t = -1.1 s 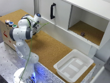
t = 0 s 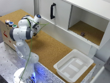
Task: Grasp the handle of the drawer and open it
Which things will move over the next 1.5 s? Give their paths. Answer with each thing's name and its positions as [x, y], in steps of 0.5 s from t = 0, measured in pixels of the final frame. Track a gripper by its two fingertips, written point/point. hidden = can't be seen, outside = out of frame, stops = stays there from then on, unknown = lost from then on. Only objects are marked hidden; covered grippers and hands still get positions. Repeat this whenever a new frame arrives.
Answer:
wooden drawer with black handle: [23, 30] [25, 32] [28, 33] [32, 35]
gripper: [33, 31]/[32, 30] [35, 32]/[34, 31] [39, 35]/[38, 34] [43, 37]/[42, 36]

